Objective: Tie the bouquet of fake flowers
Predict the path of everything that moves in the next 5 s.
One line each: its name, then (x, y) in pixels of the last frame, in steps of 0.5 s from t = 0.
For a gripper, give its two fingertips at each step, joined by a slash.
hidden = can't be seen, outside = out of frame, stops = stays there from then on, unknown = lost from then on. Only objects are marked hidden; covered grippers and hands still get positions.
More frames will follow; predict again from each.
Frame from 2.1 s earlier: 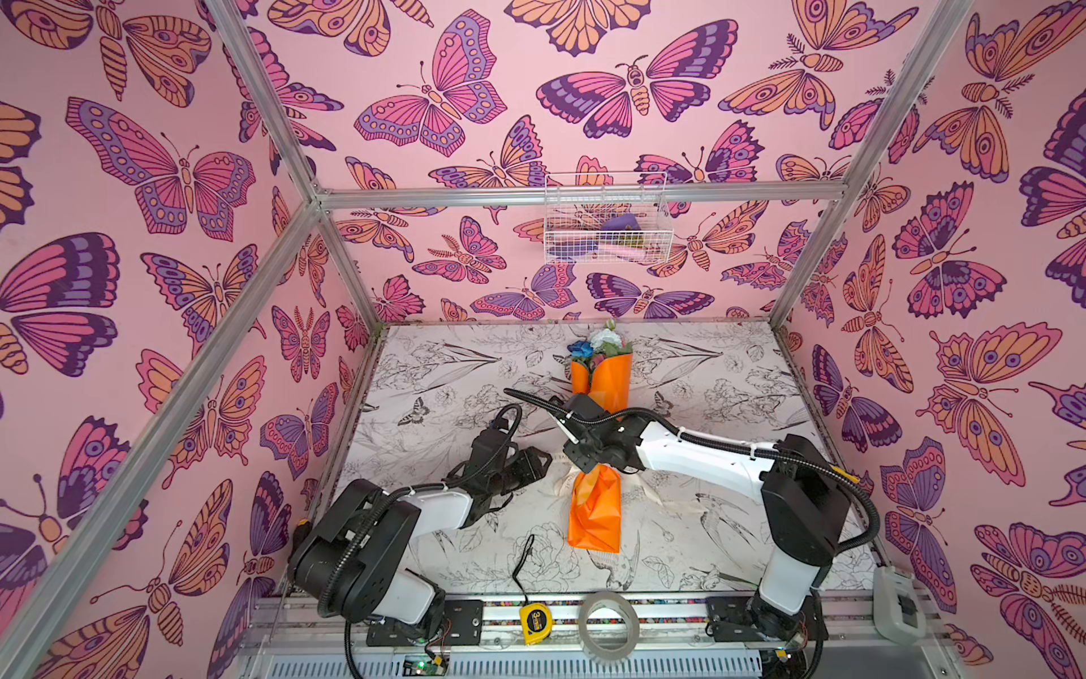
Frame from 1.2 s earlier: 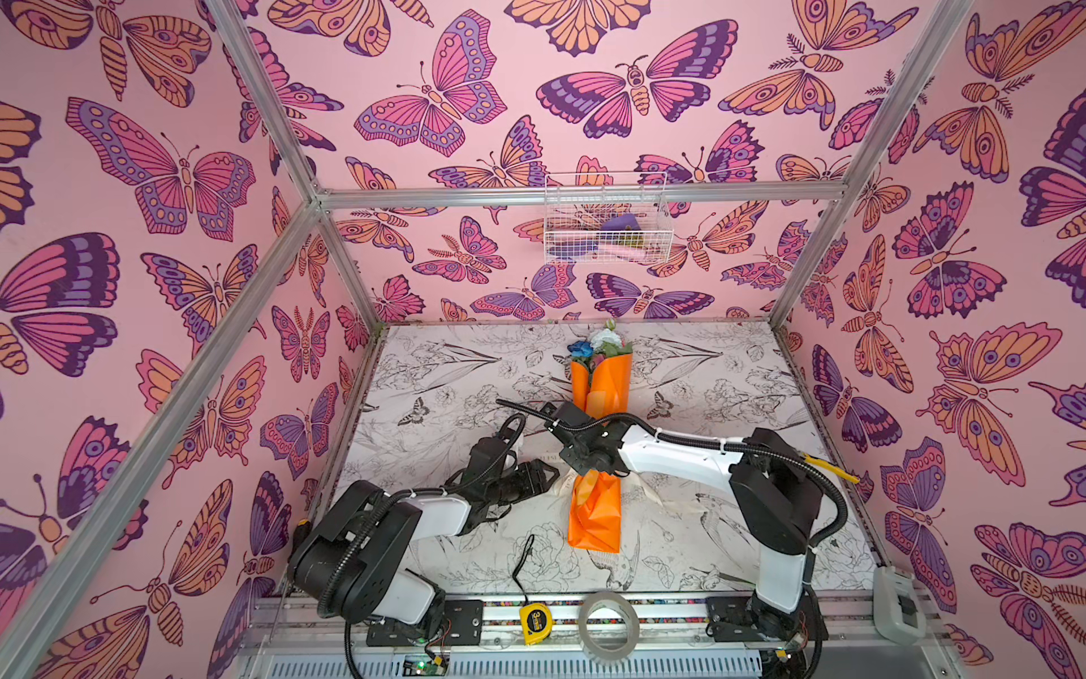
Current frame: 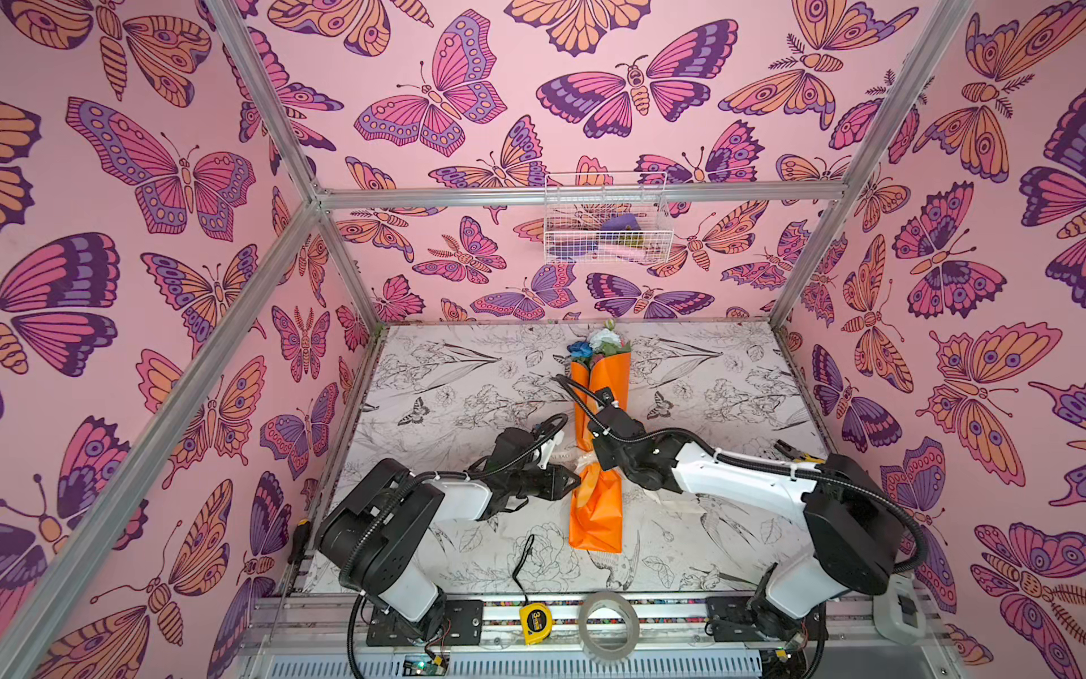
cream ribbon: (611, 470) (610, 467) (608, 465) (608, 464) (608, 464) (609, 465) (609, 462) (609, 458) (612, 458) (614, 450) (617, 444)
left gripper: (580, 479)/(577, 485) (576, 474)/(573, 480) (571, 468)/(568, 475) (567, 464)/(565, 470) (566, 464)/(564, 471) (565, 465)/(564, 472) (566, 463)/(565, 470) (568, 460)/(567, 467) (568, 459)/(567, 466) (569, 450)/(568, 457) (576, 448)/(573, 456)
right gripper: (599, 457)/(604, 465) (615, 452)/(619, 460) (628, 447)/(631, 454) (639, 443)/(641, 450) (645, 444)/(647, 451) (652, 445)/(653, 451) (655, 443)/(657, 450) (659, 441)/(660, 448) (665, 439)/(666, 446) (673, 432)/(673, 439) (676, 428)/(675, 436)

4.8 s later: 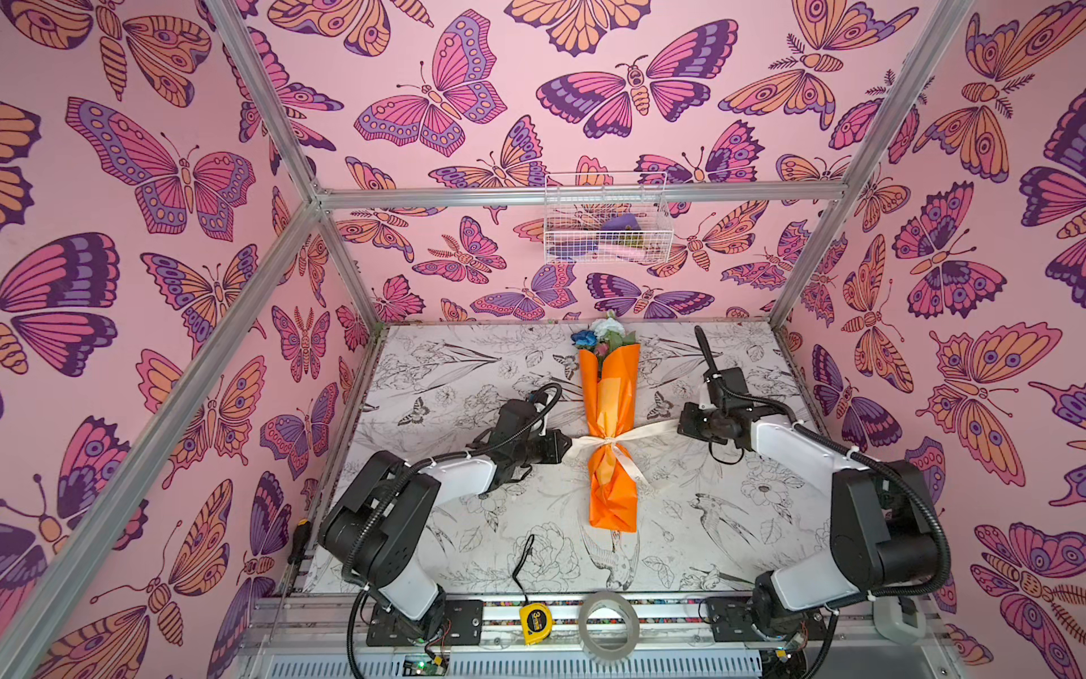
left gripper: (572, 440)/(570, 446) (582, 461)/(577, 470) (592, 483)/(584, 494) (590, 463)/(582, 478) (583, 432)/(576, 450) (548, 413)/(544, 432) (474, 419)/(464, 435) (439, 440)/(377, 459) (457, 433)/(405, 441) (461, 424)/(434, 440) (464, 414)/(464, 438)
right gripper: (679, 424)/(677, 431) (673, 434)/(672, 444) (666, 443)/(666, 456) (669, 454)/(669, 469) (673, 439)/(670, 459) (702, 413)/(698, 433) (713, 416)/(710, 436) (717, 427)/(714, 447) (714, 422)/(710, 443) (708, 420)/(705, 442) (703, 418)/(700, 441)

